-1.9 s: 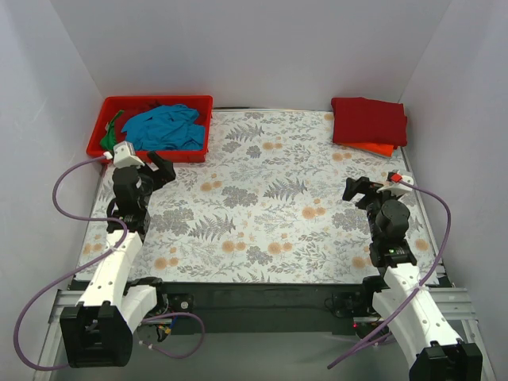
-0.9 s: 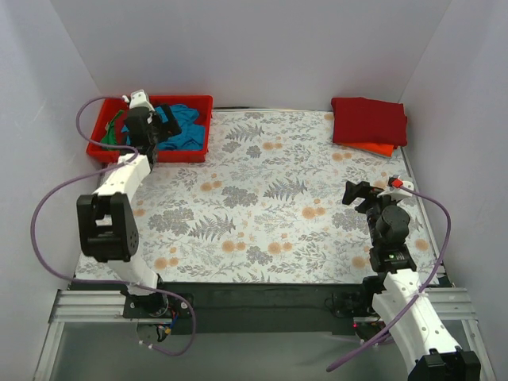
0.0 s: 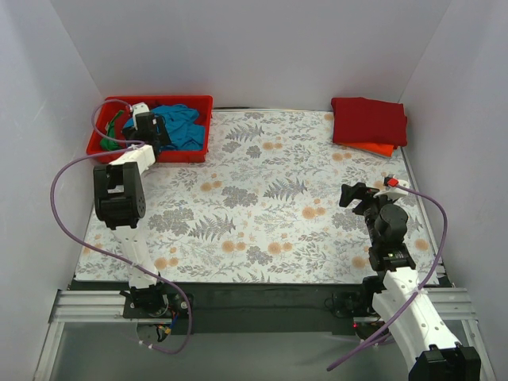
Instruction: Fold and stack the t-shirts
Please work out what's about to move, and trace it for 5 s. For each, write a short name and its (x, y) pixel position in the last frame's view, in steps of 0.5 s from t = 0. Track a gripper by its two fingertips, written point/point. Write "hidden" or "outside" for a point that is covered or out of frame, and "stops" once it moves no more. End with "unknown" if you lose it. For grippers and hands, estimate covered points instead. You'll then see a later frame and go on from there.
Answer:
teal t-shirt: (165, 129) (165, 129) (182, 132) (205, 141) (256, 216) (268, 236) (268, 236) (269, 234) (270, 224) (267, 205) (267, 202)
crumpled dark red t-shirt: (148, 125) (148, 125) (157, 133) (159, 140) stops
robot's left gripper: (147, 151)/(159, 134) (154, 145)/(154, 144) (164, 99)/(164, 99) (180, 101)/(181, 101) (228, 121)/(229, 121) (215, 190)/(225, 179) (215, 204)/(226, 192) (227, 210)/(238, 199) (242, 192)/(243, 191) (263, 164)/(263, 164) (261, 144)/(273, 135)
robot's right gripper: (345, 183)/(371, 188) (343, 184)/(368, 188) (339, 186)/(364, 190) (338, 186)/(363, 190) (337, 188)/(361, 192) (327, 195)/(348, 198) (303, 204)/(324, 202) (299, 215)/(318, 213) (304, 224)/(316, 222) (304, 226)/(311, 226) (296, 217)/(307, 215)

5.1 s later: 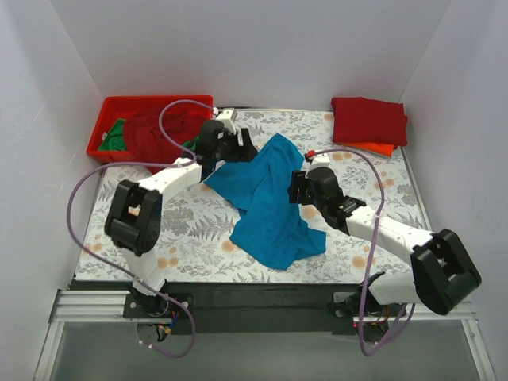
teal t-shirt: (267, 202) (273, 205) (273, 206) (271, 203) (266, 194) (274, 188) (271, 177) (280, 166) (250, 152) (252, 164) (275, 182)
robot's left gripper: (246, 159)/(258, 148) (234, 206)/(247, 193) (239, 214)/(251, 200) (249, 197)/(249, 197) (245, 151)/(245, 151) (234, 137)/(234, 137) (225, 109)/(225, 109) (232, 97)/(232, 97) (207, 89)/(207, 89) (246, 76)/(249, 73) (230, 168)/(247, 155)
robot's right gripper: (289, 189)/(306, 187) (288, 177)/(304, 175) (288, 173)/(297, 172) (297, 176)/(297, 176) (306, 176)/(306, 176) (315, 169)/(315, 169) (319, 166)/(319, 166) (316, 157)/(316, 157) (313, 149)/(313, 149) (306, 157)/(306, 157) (296, 172)/(319, 169)

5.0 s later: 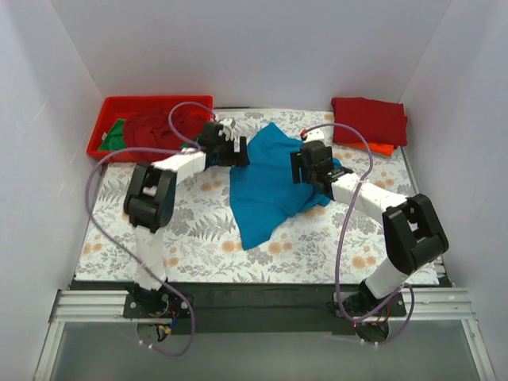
teal t-shirt: (275, 182) (275, 182) (275, 182) (275, 182) (275, 182) (274, 180) (275, 166) (269, 166) (264, 167) (262, 175) (261, 181)
robot's left gripper: (233, 168)/(250, 155) (235, 206)/(247, 197) (239, 233)/(250, 226) (240, 249)/(251, 243) (241, 248)/(251, 243) (250, 242)/(250, 242) (229, 188)/(229, 188) (199, 160)/(199, 160) (191, 164)/(191, 164) (184, 163)/(184, 163) (174, 165)/(174, 165)
robot's right gripper: (299, 172)/(321, 169) (292, 176)/(314, 173) (295, 185)/(317, 182) (296, 187)/(318, 185) (296, 188)/(318, 185) (297, 188)/(319, 186) (299, 190)/(321, 188) (296, 203)/(316, 201) (296, 203)/(308, 202) (316, 170)/(316, 170) (304, 173)/(319, 170)

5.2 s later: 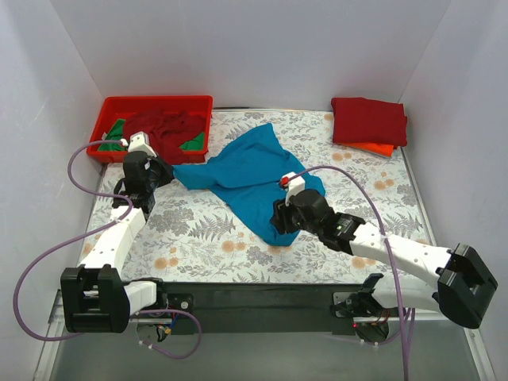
robot's left gripper: (174, 166)/(174, 166) (174, 167)/(174, 167) (170, 167)/(170, 167) (168, 171)/(168, 171) (168, 170)/(168, 170) (170, 170)/(170, 170) (170, 170)/(170, 170) (167, 171)/(167, 171) (159, 175)/(159, 175) stops
robot's right gripper: (271, 219)/(282, 213) (273, 236)/(289, 229) (295, 223)/(295, 223) (307, 218)/(323, 215) (298, 254)/(307, 250) (292, 261)/(301, 258) (288, 260)/(298, 256) (307, 249)/(307, 249) (315, 248)/(329, 245) (301, 262)/(314, 259) (292, 262)/(306, 259)

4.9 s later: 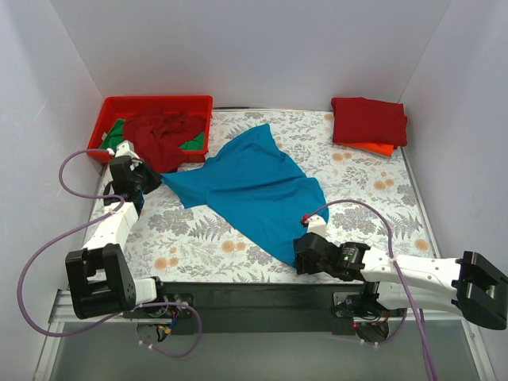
teal t-shirt: (259, 191) (259, 191) (261, 195) (261, 195) (261, 195) (261, 195) (261, 195) (259, 191) (253, 177) (252, 144) (227, 176)
robot's left gripper: (163, 175)/(163, 175) (164, 175)/(164, 175) (163, 176)/(163, 176) (164, 176)/(164, 176) (164, 176)/(164, 176) (165, 177)/(165, 177) (165, 177)/(165, 177) (168, 174)/(168, 174) (180, 147)/(180, 147) (151, 73)/(151, 73) (116, 57)/(116, 57)
robot's right gripper: (294, 263)/(309, 260) (301, 256)/(301, 256) (317, 250)/(328, 250) (301, 267)/(309, 266) (295, 272)/(304, 271) (298, 274)/(308, 272) (298, 270)/(301, 270) (305, 250)/(305, 250) (307, 180)/(307, 180) (339, 120)/(339, 120) (373, 105)/(373, 105)

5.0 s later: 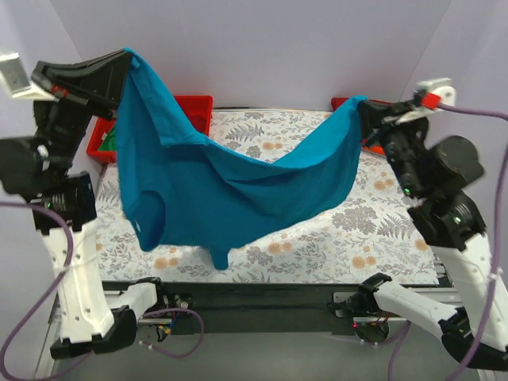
teal t-shirt: (225, 178) (248, 167) (250, 151) (252, 209) (270, 213) (248, 203) (245, 198) (245, 198) (250, 199) (259, 201) (268, 203)
robot's left gripper: (131, 49)/(131, 49) (174, 68)/(174, 68) (151, 76)/(151, 76) (110, 128)/(110, 128) (203, 71)/(203, 71) (234, 133)/(240, 117) (218, 160)/(227, 144) (192, 181)/(200, 161) (185, 180)/(193, 160) (186, 184)/(195, 165) (207, 196)/(217, 179)
robot's right gripper: (357, 98)/(357, 98) (351, 104)/(351, 104) (391, 101)/(391, 101) (452, 112)/(452, 112) (386, 110)/(386, 110) (347, 139)/(373, 144) (299, 165)/(320, 164) (297, 184)/(317, 184) (310, 180)/(329, 185) (331, 181)/(351, 189) (323, 188)/(344, 193)

